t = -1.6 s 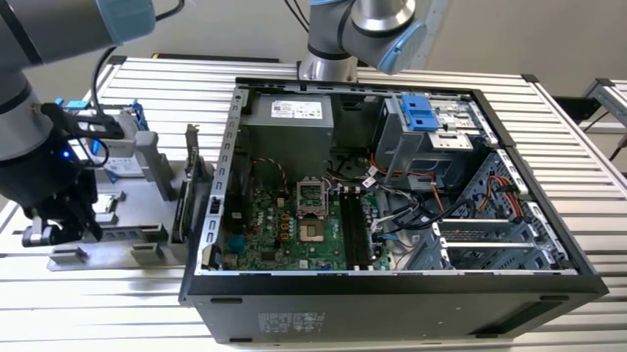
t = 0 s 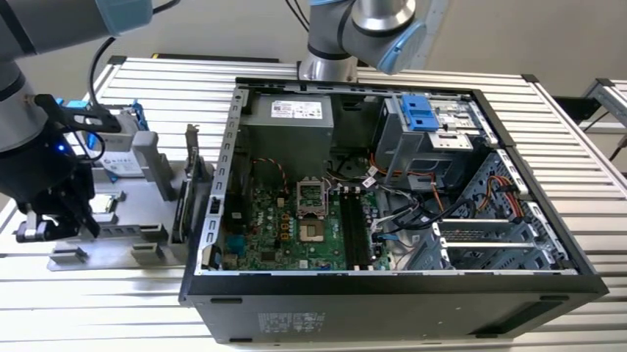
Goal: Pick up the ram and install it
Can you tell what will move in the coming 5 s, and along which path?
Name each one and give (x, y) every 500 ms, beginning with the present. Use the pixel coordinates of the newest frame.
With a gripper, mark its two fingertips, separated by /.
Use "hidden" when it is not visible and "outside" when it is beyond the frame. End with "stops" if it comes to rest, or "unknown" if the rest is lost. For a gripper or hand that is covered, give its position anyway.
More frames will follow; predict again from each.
RAM stick: (92, 233) (91, 232) (90, 231) (88, 230) (86, 228) (84, 227) (83, 225) (81, 223) (80, 221) stops
gripper: (90, 234)/(90, 234) (89, 233)/(89, 233) (88, 232)/(88, 232) (86, 230)/(86, 230) (85, 228)/(85, 228) (84, 227)/(84, 227) (82, 225)/(82, 225) (81, 224)/(81, 224) (80, 222)/(80, 222) stops

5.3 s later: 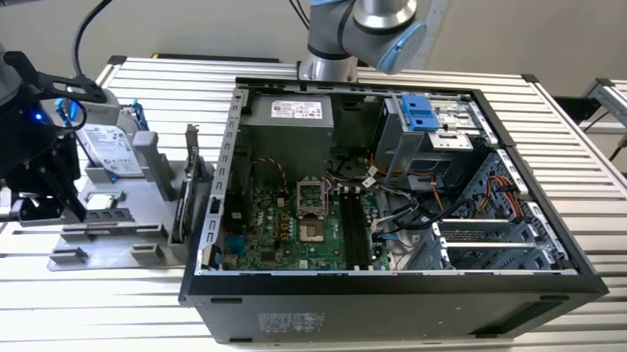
RAM stick: (75, 217) (74, 215) (73, 213) (71, 212) (69, 210) (67, 208) (65, 206) (63, 204) (61, 202) stops
gripper: (76, 218)/(76, 218) (74, 216)/(74, 216) (73, 214)/(73, 214) (72, 212)/(72, 212) (70, 211)/(70, 211) (69, 209)/(69, 209) (67, 207)/(67, 207) (65, 205)/(65, 205) (64, 203)/(64, 203) (62, 201)/(62, 201) (60, 198)/(60, 198)

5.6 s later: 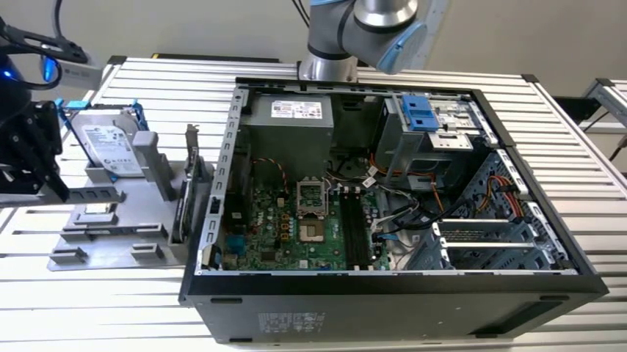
RAM stick: (56, 197) (55, 196) (54, 196) (53, 195) (53, 195) (52, 193) (50, 192) (49, 190) (48, 188) stops
gripper: (59, 197)/(59, 197) (58, 196)/(58, 196) (57, 195)/(57, 195) (57, 195)/(57, 195) (56, 195)/(56, 195) (55, 193)/(55, 193) (53, 192)/(53, 192) (52, 190)/(52, 190) (51, 189)/(51, 189) stops

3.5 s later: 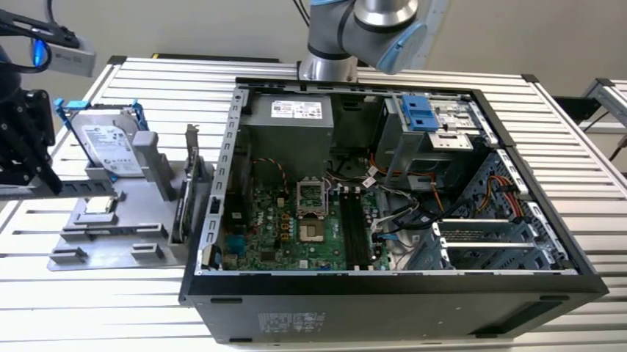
RAM stick: (49, 190) (48, 188) (46, 187) (45, 186) (44, 184) (42, 183) (41, 182) (39, 180) (38, 179) stops
gripper: (52, 190)/(52, 190) (51, 189)/(51, 189) (50, 187)/(50, 187) (49, 186)/(49, 186) (47, 185)/(47, 185) (46, 183)/(46, 183) (45, 182)/(45, 182) (44, 180)/(44, 180) (43, 179)/(43, 179) stops

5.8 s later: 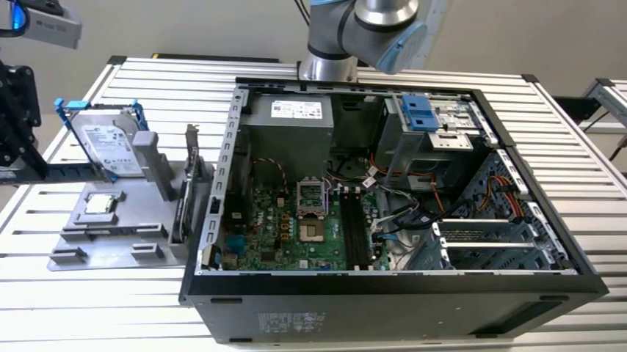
RAM stick: (33, 174) (32, 172) (31, 170) (29, 168) (27, 166) (25, 163) (22, 161) (20, 158) stops
gripper: (39, 174)/(39, 174) (37, 173)/(37, 173) (36, 171)/(36, 171) (34, 169)/(34, 169) (32, 167)/(32, 167) (30, 164)/(30, 164) (28, 161)/(28, 161) (25, 158)/(25, 158) stops

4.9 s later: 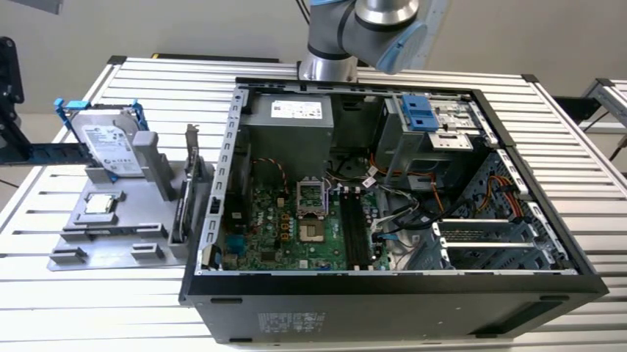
RAM stick: (18, 154) (23, 154) (28, 154) (35, 154) (41, 154) (47, 154) (52, 154) (57, 155) (63, 155) (71, 155) (76, 155)
gripper: (23, 155)/(23, 155) (27, 155)/(27, 155) (33, 155)/(33, 155) (40, 155)/(40, 155) (47, 155)/(47, 155) (52, 155)/(52, 155) (58, 155)/(58, 155) (63, 155)/(63, 155) (69, 155)/(69, 155) (74, 155)/(74, 155) (85, 155)/(85, 155)

